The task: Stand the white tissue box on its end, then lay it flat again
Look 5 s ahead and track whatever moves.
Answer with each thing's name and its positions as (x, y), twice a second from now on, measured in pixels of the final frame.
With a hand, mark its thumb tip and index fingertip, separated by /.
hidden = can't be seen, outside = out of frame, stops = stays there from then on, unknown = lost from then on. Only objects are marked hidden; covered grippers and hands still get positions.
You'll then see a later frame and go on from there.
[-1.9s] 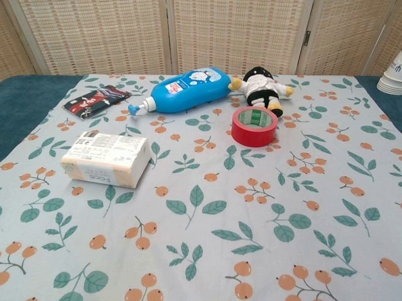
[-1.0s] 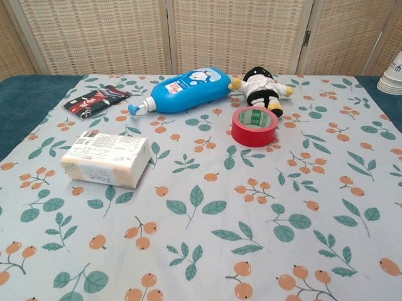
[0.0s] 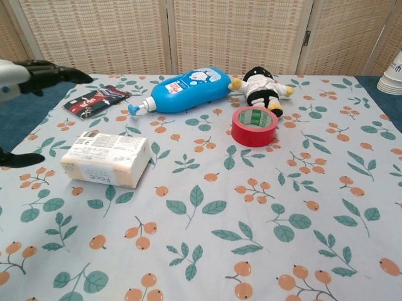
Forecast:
white and peach tissue pack: (106, 159) (106, 159) (106, 159) (106, 159) (106, 159) (106, 159) (116, 150) (148, 121) (130, 103) (117, 99) (124, 127)
five-fingered robot hand: (43, 158)/(92, 80) (102, 167)/(149, 104) (127, 164)/(165, 107) (126, 177)/(166, 127) (122, 176)/(162, 129) (117, 177)/(155, 133) (126, 168)/(157, 130) (158, 125)/(169, 84) (135, 99)/(129, 59) (119, 93)/(104, 55) (125, 121)/(113, 84)

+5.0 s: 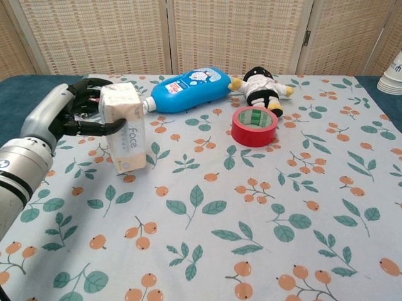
white and peach tissue pack: (124, 127) (134, 140) (129, 142) (128, 147) stops
five-fingered robot hand: (125, 121)/(113, 84) (133, 135)/(128, 96) (129, 137)/(122, 97) (129, 150)/(112, 91) (111, 154)/(100, 91) (55, 98)/(55, 46) (72, 96)/(91, 34) (97, 117)/(125, 52) (123, 145)/(149, 82) (134, 142)/(156, 80) (134, 144)/(157, 83)

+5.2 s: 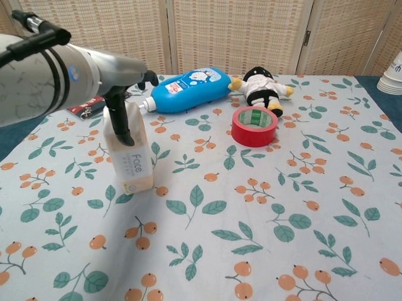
white and peach tissue pack: (128, 147) (128, 147) (128, 147) (128, 146) (142, 133) (176, 109) (182, 93) (150, 119) (148, 129) (144, 136) (139, 140)
five-fingered robot hand: (133, 145)/(156, 85) (130, 151)/(154, 92) (131, 149)/(154, 91) (124, 150)/(145, 102) (137, 135)/(150, 99) (166, 110)/(169, 73) (163, 97)/(159, 63) (131, 125)/(129, 95) (130, 137)/(128, 104) (125, 145)/(123, 112) (120, 150)/(116, 115)

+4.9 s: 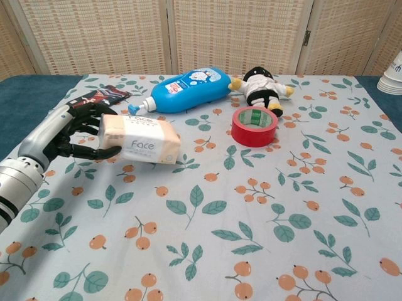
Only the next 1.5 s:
white and peach tissue pack: (139, 139) (136, 145) (132, 155) (132, 155)
five-fingered robot hand: (121, 148)/(118, 115) (117, 157)/(109, 111) (119, 171)/(111, 112) (99, 137)/(94, 73)

